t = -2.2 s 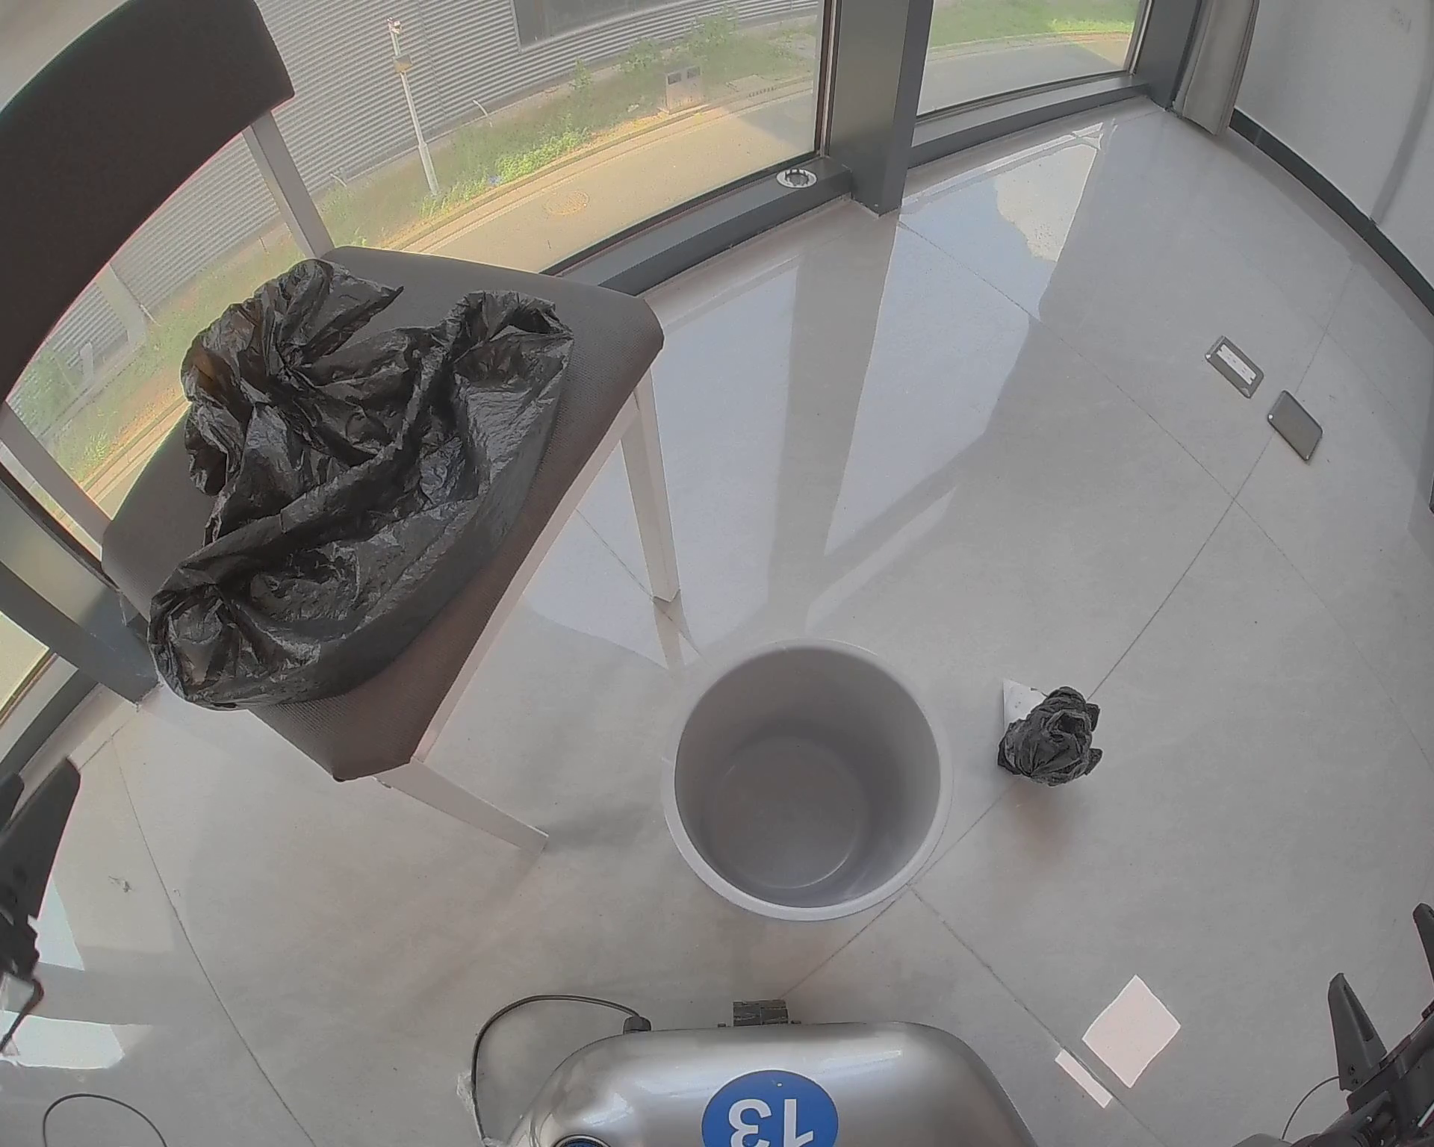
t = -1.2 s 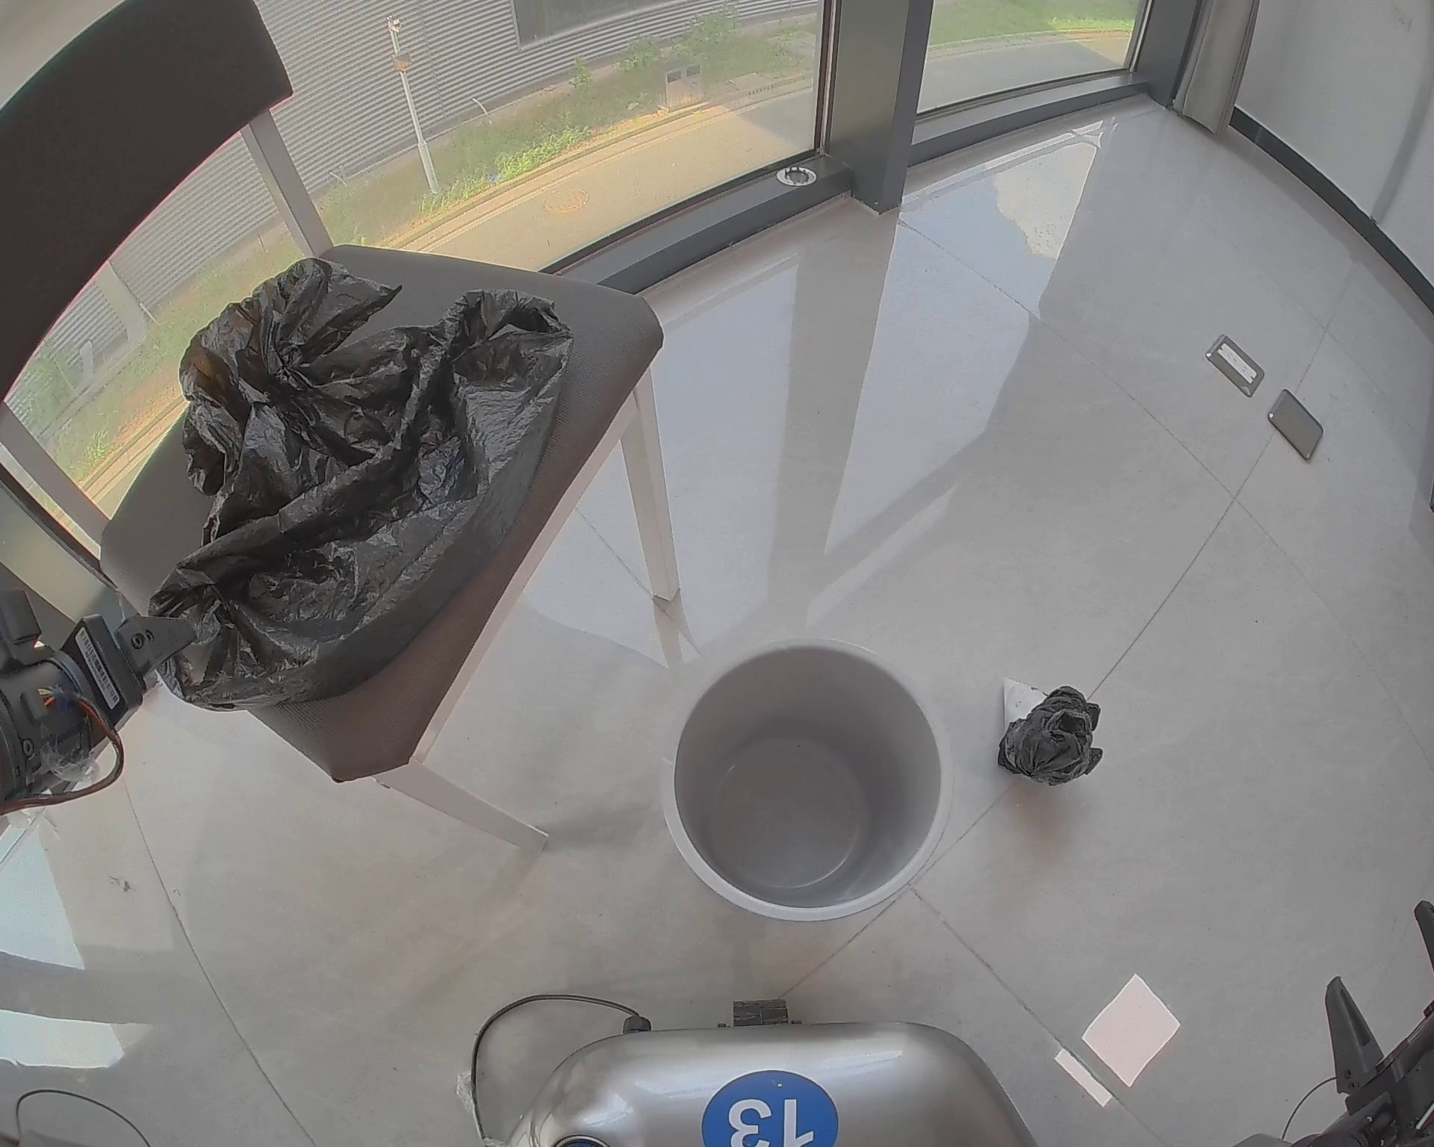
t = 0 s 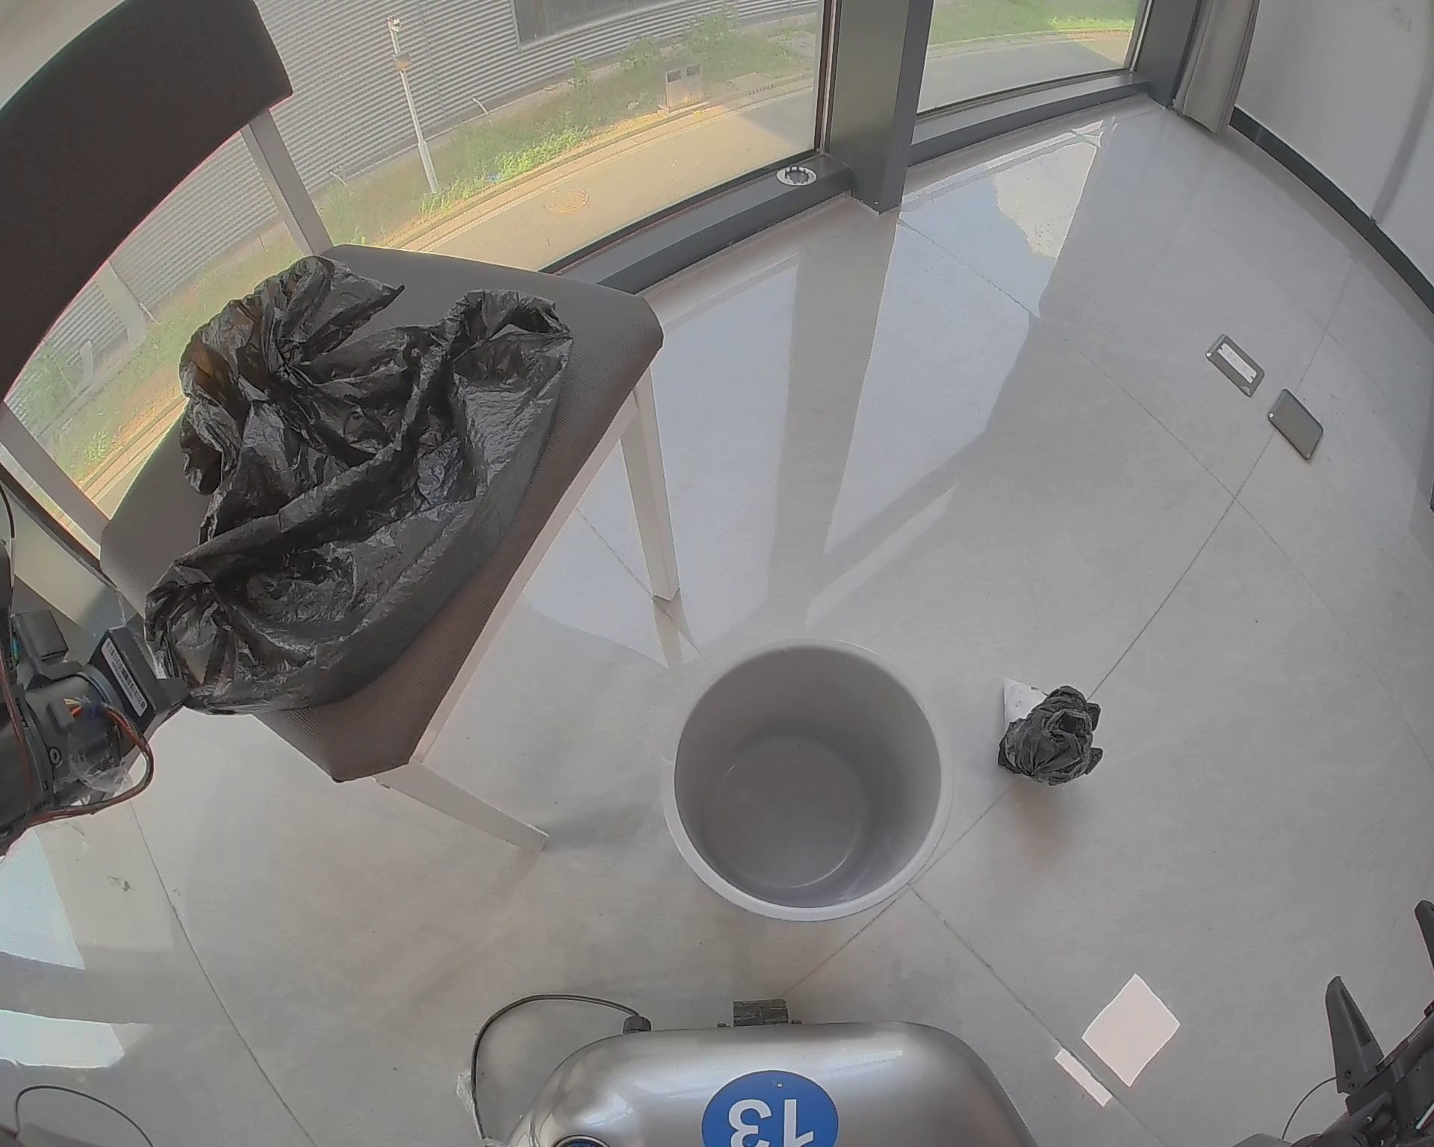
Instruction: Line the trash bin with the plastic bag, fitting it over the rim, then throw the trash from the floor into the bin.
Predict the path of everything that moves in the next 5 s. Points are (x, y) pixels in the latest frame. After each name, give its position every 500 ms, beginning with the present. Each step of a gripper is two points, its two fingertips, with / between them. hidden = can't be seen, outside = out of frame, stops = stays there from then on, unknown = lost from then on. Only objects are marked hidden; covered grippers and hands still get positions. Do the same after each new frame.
black plastic bin liner: (347, 484) (352, 480) (356, 475) (357, 470) (355, 463) (352, 470) (341, 497) (409, 551) (451, 538) (550, 480) (633, 461)
left gripper: (193, 643)/(177, 638) (206, 631)/(188, 629) (219, 619)/(199, 620) (215, 609)/(196, 612) (194, 603)/(182, 607) (182, 604)/(175, 609) (166, 612)/(159, 618) (239, 582)/(233, 591) (346, 442)/(340, 454) (486, 244)/(479, 260) (621, 173)/(614, 191)
right gripper: (1333, 979)/(1423, 903) (1333, 979)/(1423, 903) (1333, 979)/(1423, 903) (1334, 978)/(1423, 903) (1335, 977)/(1423, 904) (1337, 982)/(1422, 903) (1340, 995)/(1421, 896) (1325, 980)/(1386, 895) (1257, 878)/(1324, 821) (1175, 807)/(1254, 743) (1088, 779)/(1171, 695)

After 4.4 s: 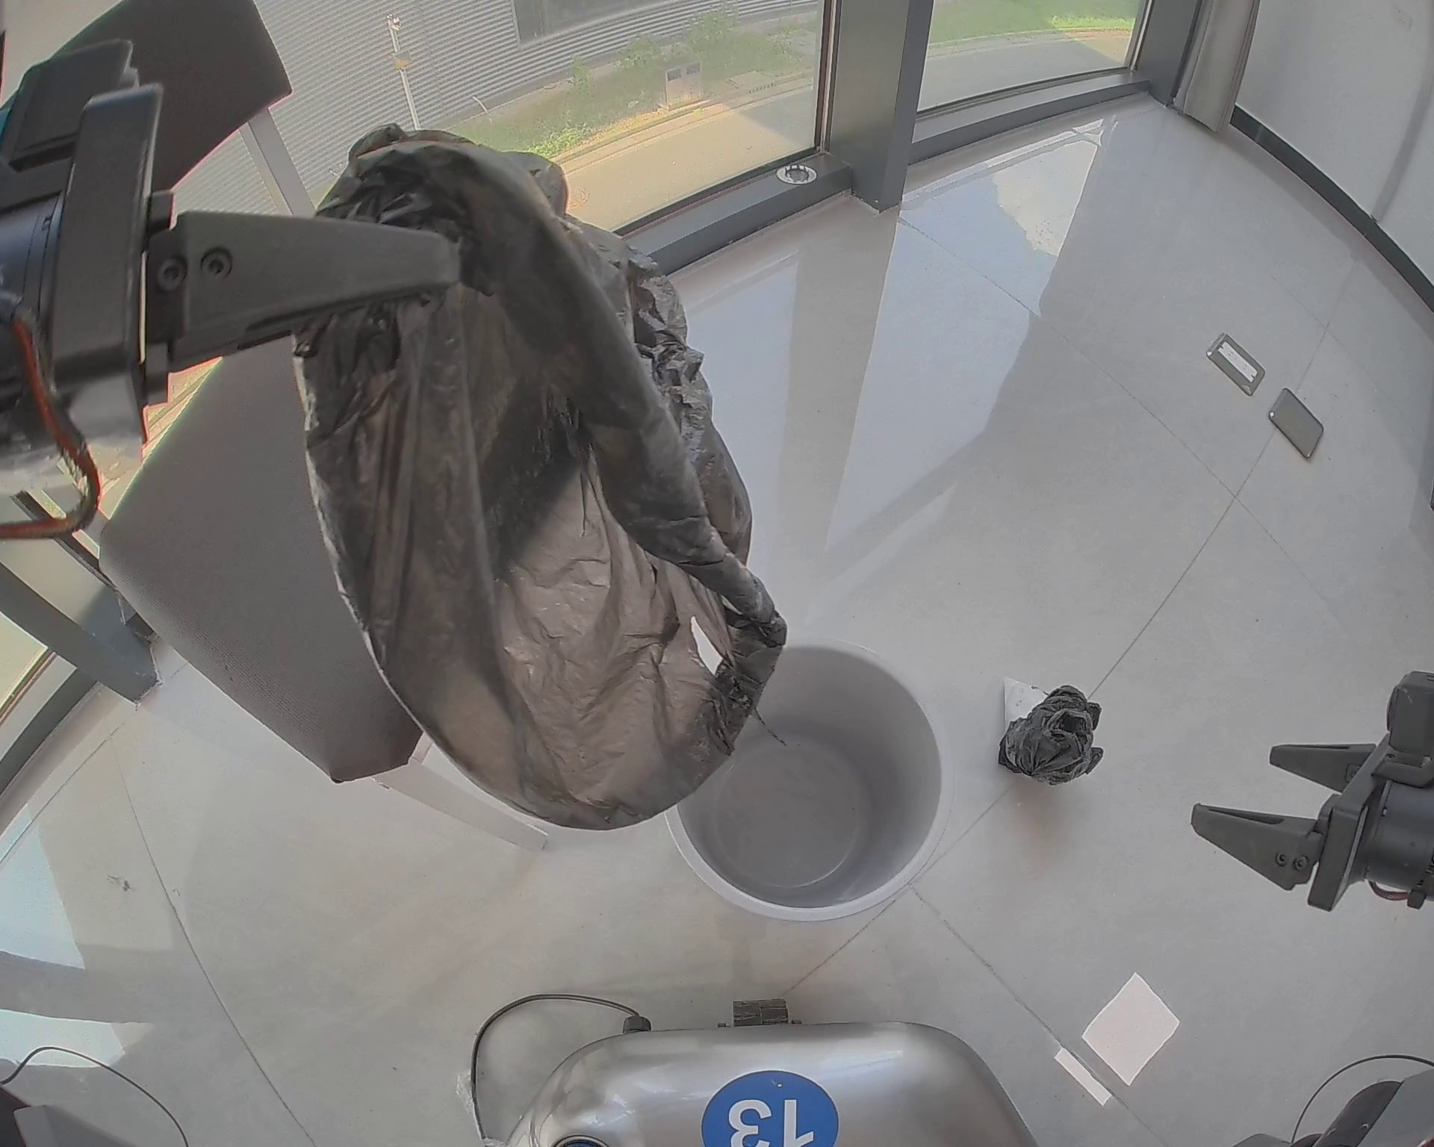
black plastic bin liner: (533, 484) (616, 465) (653, 427) (654, 413) (636, 391) (617, 378) (635, 389) (745, 566) (862, 757) (851, 792) (856, 804)
left gripper: (459, 258)/(453, 273) (594, 187)/(587, 205) (668, 120)/(661, 140) (673, 82)/(666, 103) (658, 40)/(651, 62) (652, 28)/(646, 50) (656, 38)/(649, 60) (701, 248)/(693, 267) (812, 547)/(803, 560) (840, 644)/(831, 655) (901, 661)/(892, 670)
right gripper: (1192, 813)/(1270, 753) (1106, 784)/(1187, 705) (1011, 724)/(1098, 643) (865, 679)/(965, 603) (769, 668)/(876, 598) (735, 637)/(837, 575) (782, 640)/(815, 619) (932, 828)/(942, 816) (1008, 936)/(1015, 926) (958, 929)/(966, 920) (949, 933)/(956, 924)

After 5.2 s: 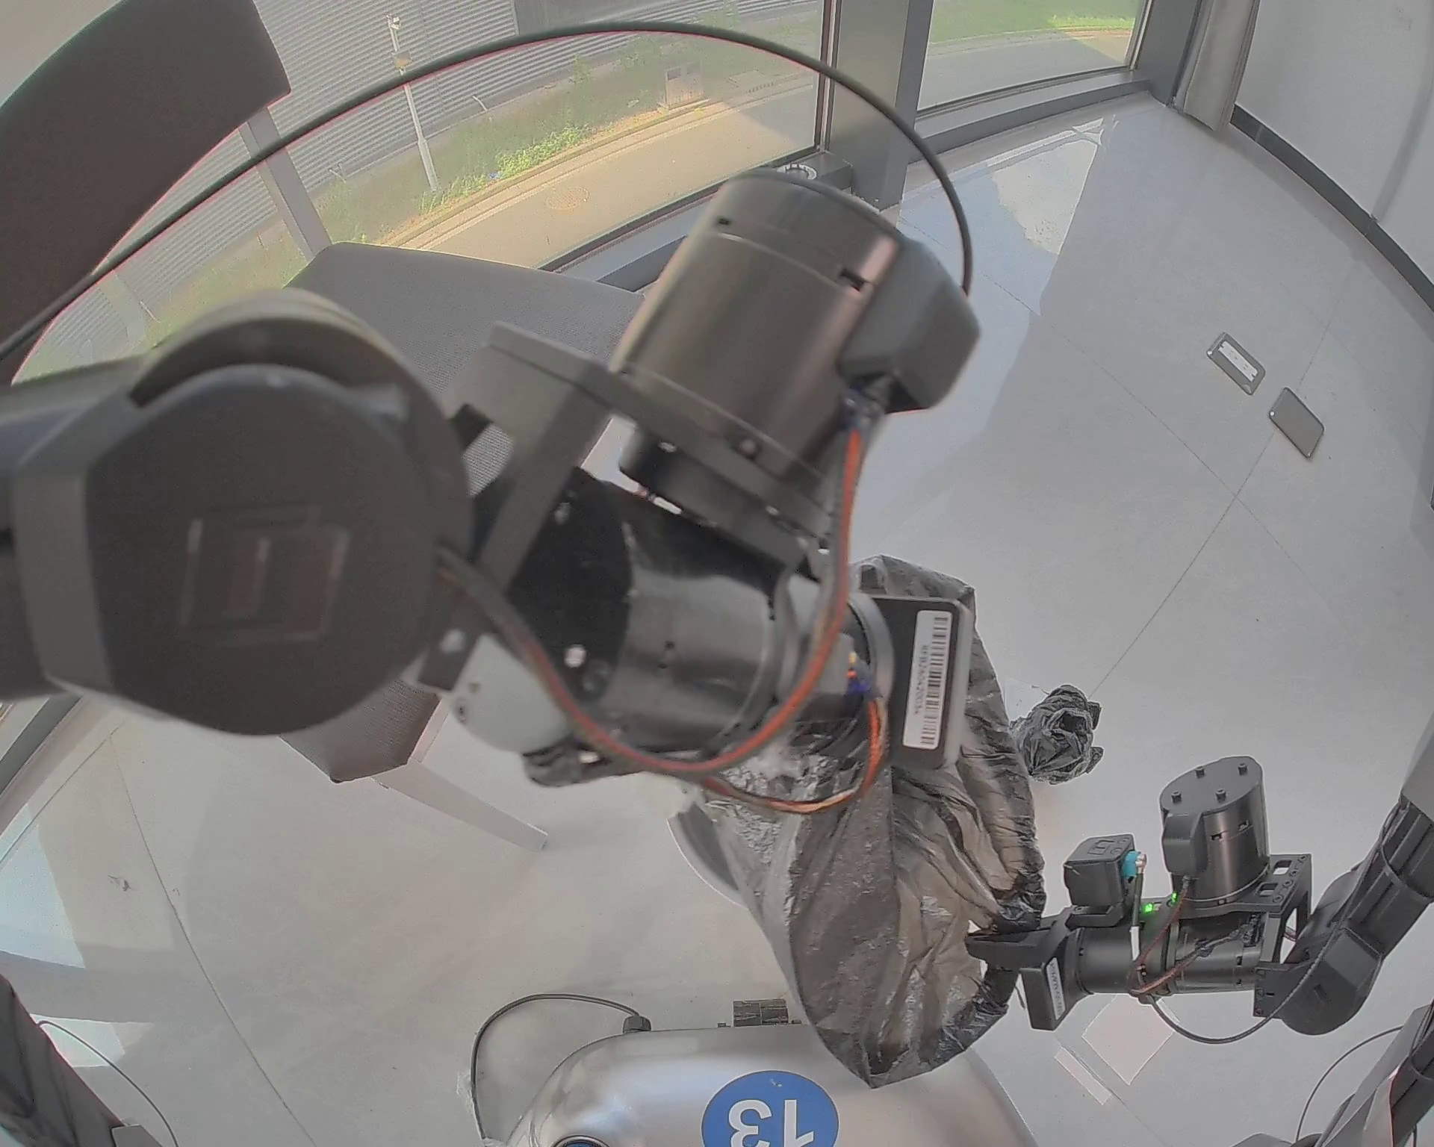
black plastic bin liner: (874, 818) (930, 838) (927, 828) (901, 798) (875, 762) (865, 747) (859, 737) (853, 728) (843, 727) (838, 744) (831, 758)
left gripper: (943, 668)/(934, 674) (952, 661)/(943, 668) (925, 626)/(916, 632) (842, 585)/(834, 591) (796, 592)/(787, 599) (783, 601)/(775, 608) (771, 599)/(763, 605) (758, 596)/(751, 603) (776, 595)/(769, 601) (770, 630)/(764, 637) (740, 667)/(733, 673)
right gripper: (966, 945)/(972, 936) (1040, 954)/(1046, 945) (1041, 943)/(1048, 934) (1024, 921)/(1031, 910) (986, 841)/(993, 831) (975, 795)/(982, 786) (972, 772)/(979, 763) (969, 748)/(975, 739) (954, 742)/(1002, 709) (950, 750)/(1029, 698) (931, 772)/(1014, 710)

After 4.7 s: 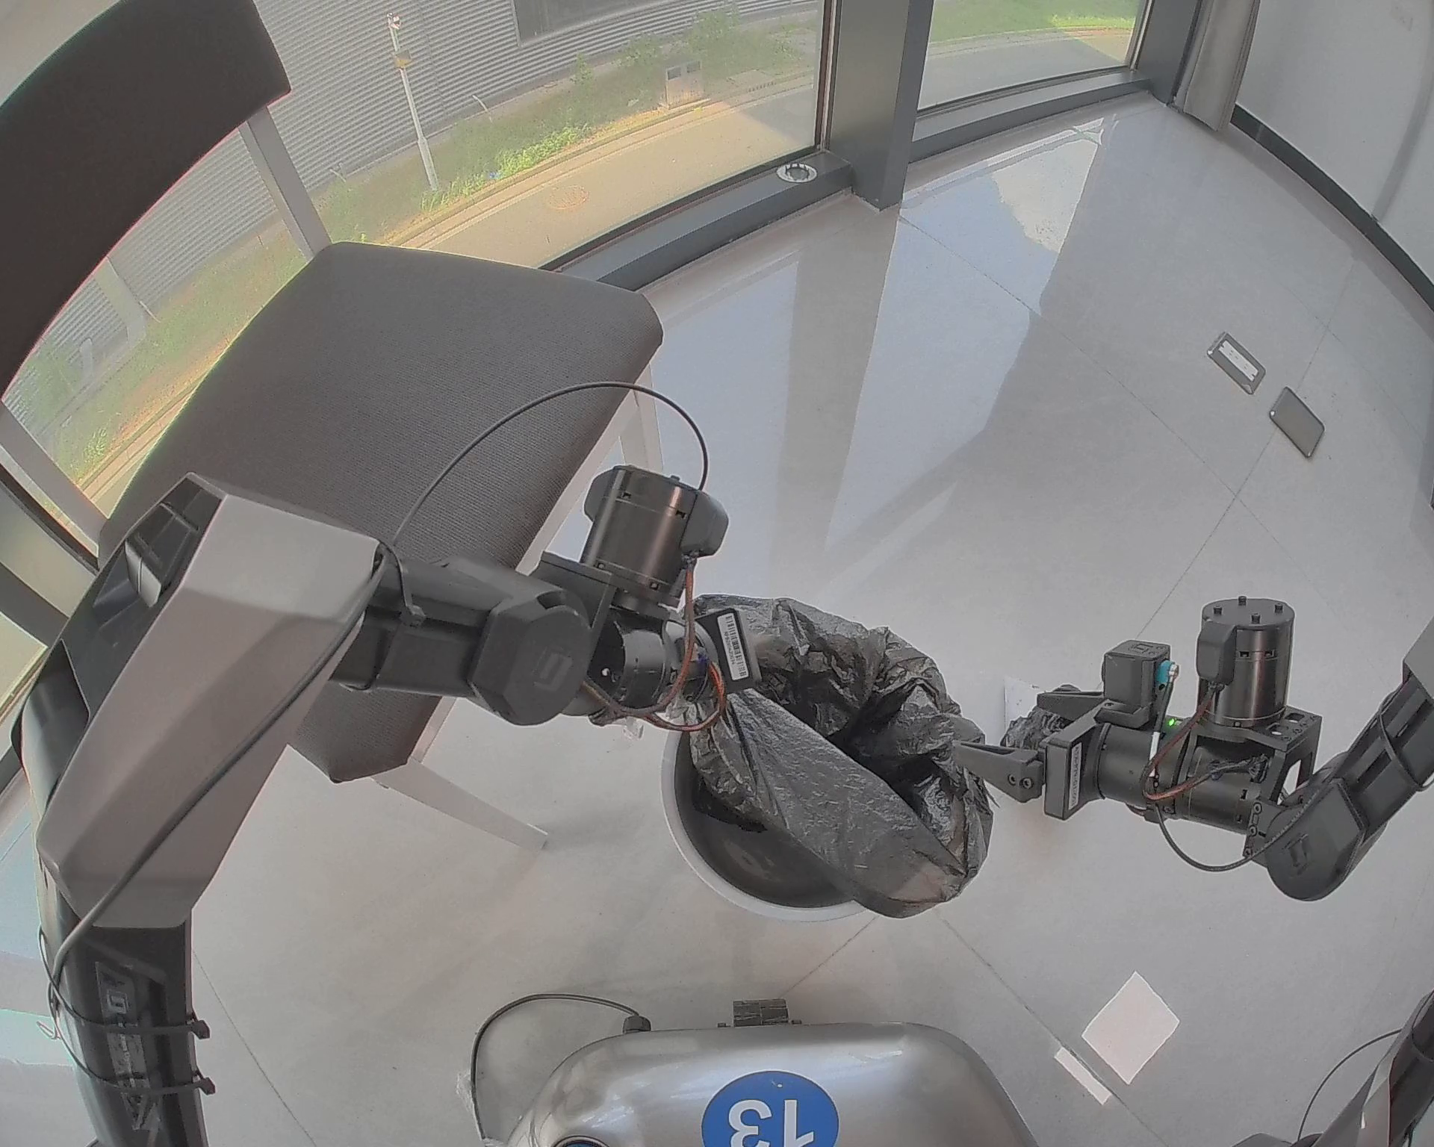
black plastic bin liner: (838, 753) (826, 762) (814, 772) (805, 778) stops
left gripper: (760, 652)/(753, 659) (728, 677)/(720, 683) (696, 702)/(687, 707) (682, 694)/(669, 700) (696, 637)/(672, 648) (710, 580)/(674, 596) (718, 565)/(682, 582) (724, 553)/(688, 571) (724, 553)/(688, 571) (730, 559)/(695, 577) (760, 580)/(721, 596)
right gripper: (952, 753)/(1035, 697) (917, 785)/(1000, 718) (882, 818)/(964, 740) (849, 842)/(931, 758) (820, 854)/(901, 771) (791, 865)/(872, 784) (798, 850)/(845, 804) (795, 845)/(807, 833) (751, 899)/(760, 888) (718, 927)/(767, 864) (847, 845)/(923, 763)

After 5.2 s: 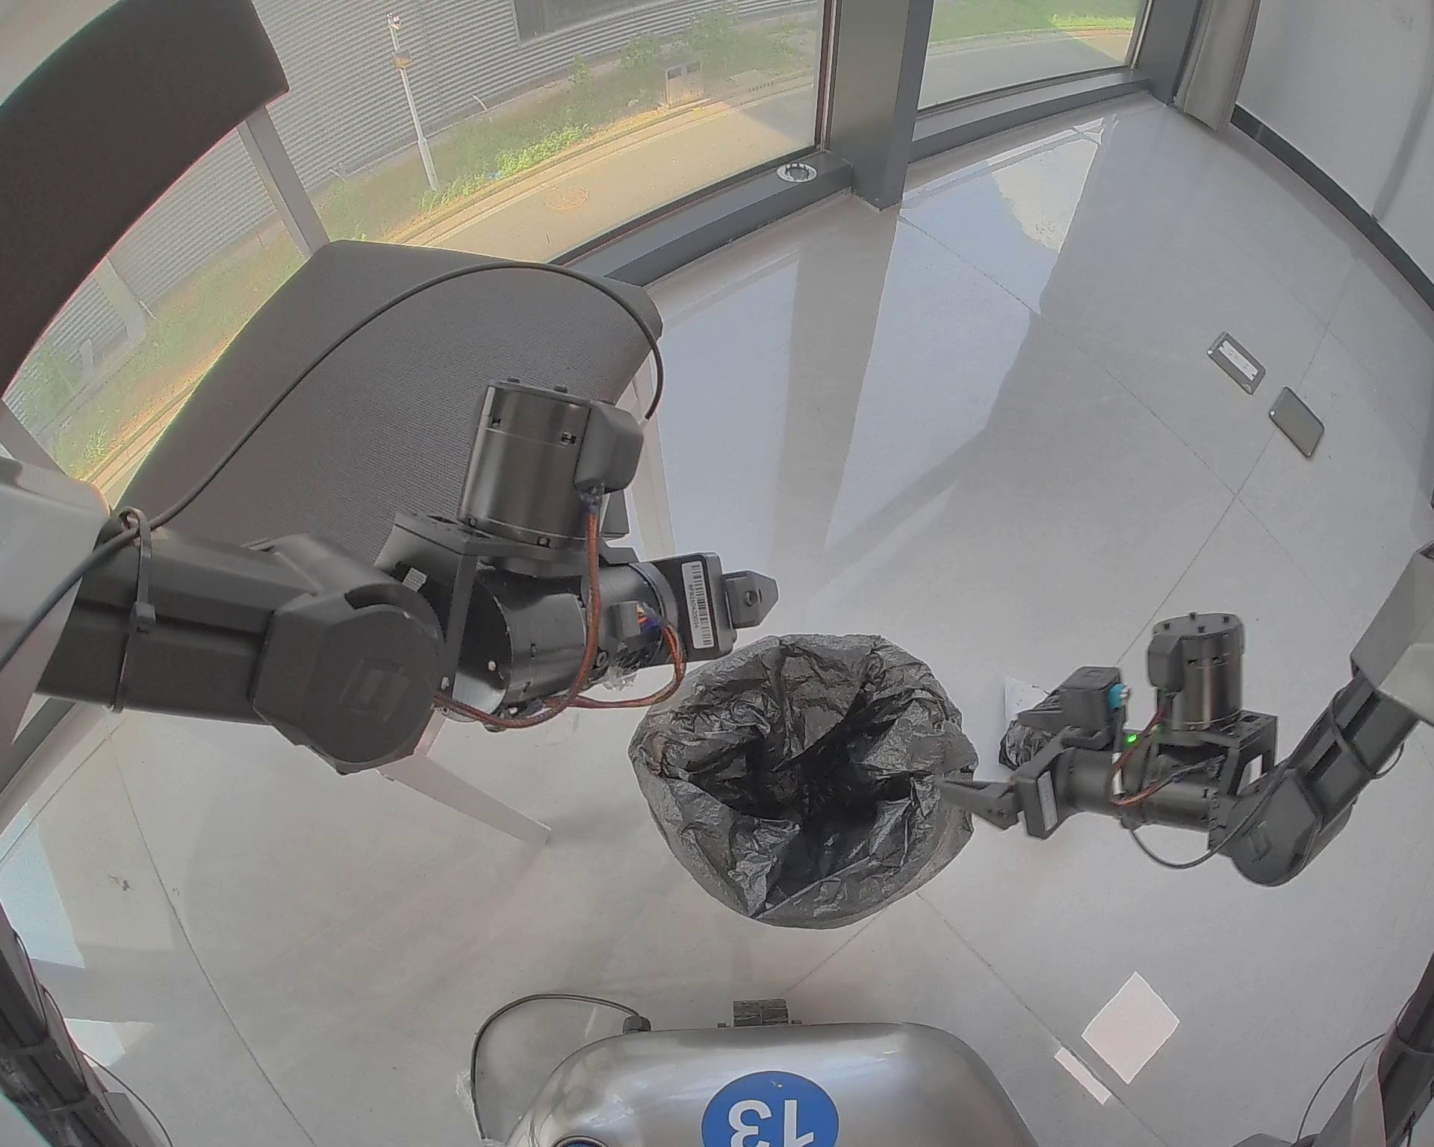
crumpled black and white trash bundle: (1049, 733) (1049, 733) (1049, 733) (1048, 735) (1044, 748) (1091, 706) (1064, 692) (986, 734) (904, 756) (820, 764) (801, 769)
left gripper: (778, 591)/(735, 607) (786, 598)/(744, 614) (786, 592)/(744, 607) (792, 593)/(750, 609) (800, 600)/(755, 616) (782, 625)/(739, 638) (748, 679)/(708, 686) (740, 666)/(700, 674) (711, 663)/(672, 672) (668, 668)/(632, 677) (587, 665)/(556, 675)
right gripper: (939, 786)/(1015, 717) (1062, 759)/(1134, 703) (1046, 758)/(1108, 705) (1032, 752)/(1073, 715) (1037, 757)/(1058, 737) (1098, 708)/(1109, 695) (1107, 690)/(1116, 677) (1028, 725)/(1037, 712) (936, 746)/(945, 733) (834, 757)/(842, 746) (800, 772)/(819, 748)

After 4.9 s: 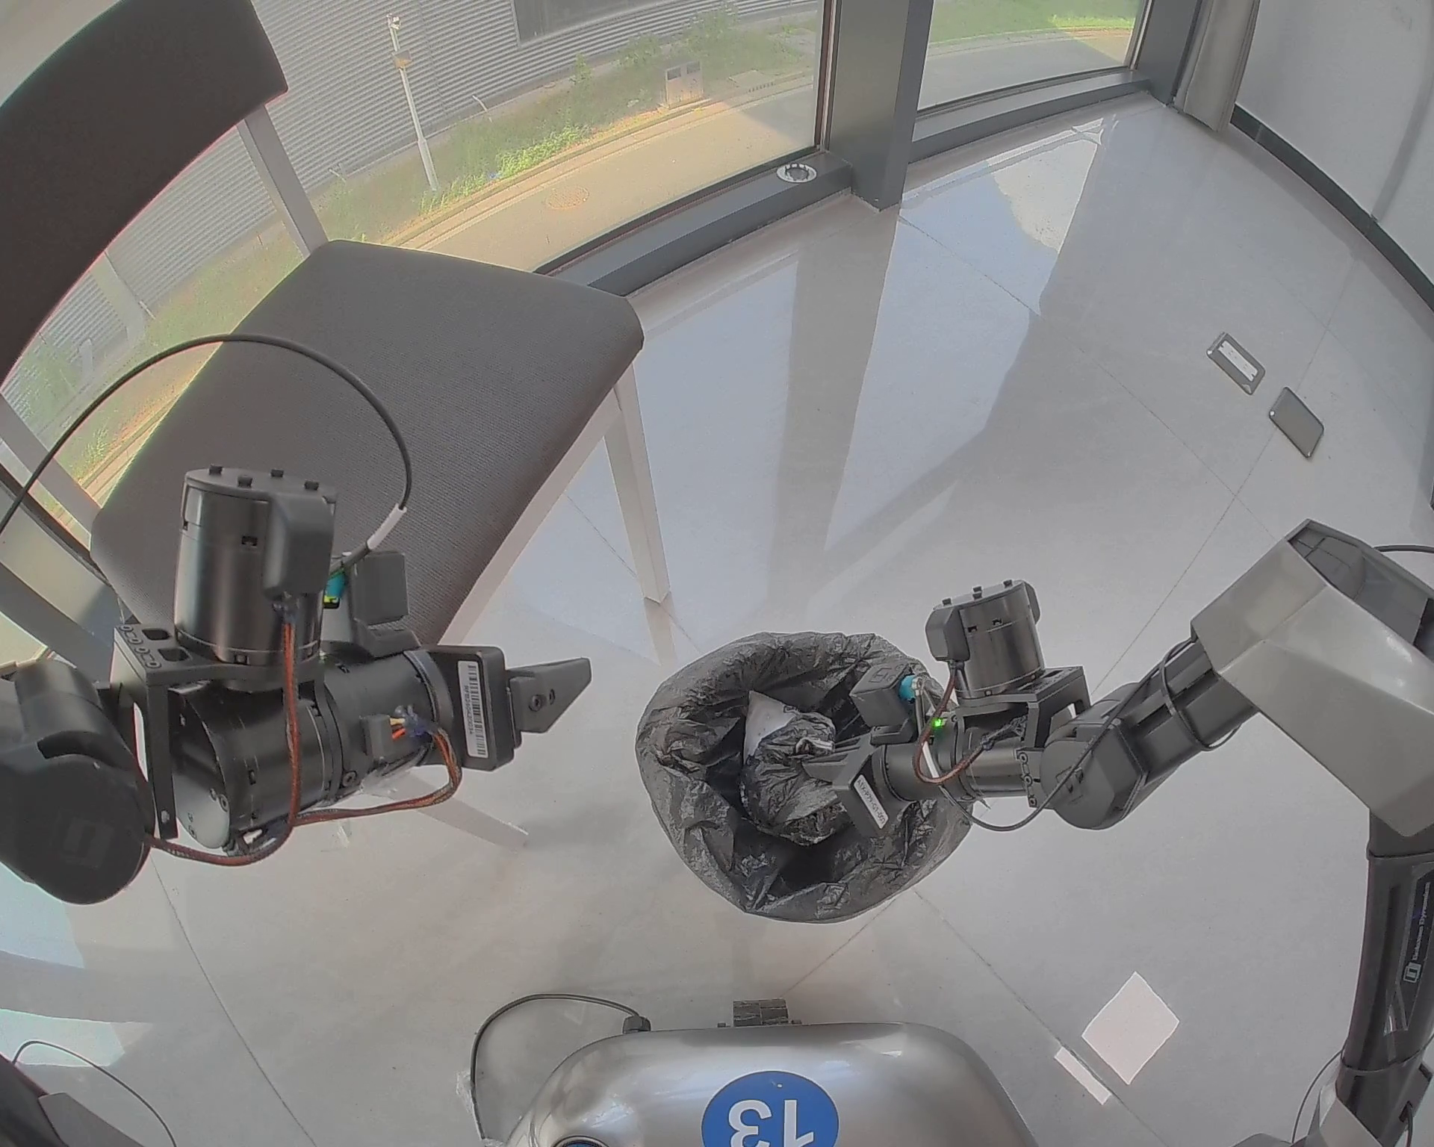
crumpled black and white trash bundle: (800, 766) (804, 780) (802, 804) stops
left gripper: (589, 670)/(558, 679) (578, 647)/(547, 659) (576, 668)/(544, 677) (576, 544)/(539, 568) (385, 473)/(356, 497) outside outside outside outside outside (184, 1013)/(72, 954)
right gripper: (802, 768)/(811, 757) (791, 784)/(852, 712) (811, 753)/(894, 663) (1048, 704)/(1135, 620) (1269, 703)/(1350, 629) outside outside (1391, 932)/(1433, 878) (1375, 939)/(1433, 887) (1365, 950)/(1429, 893) (1358, 961)/(1423, 898)

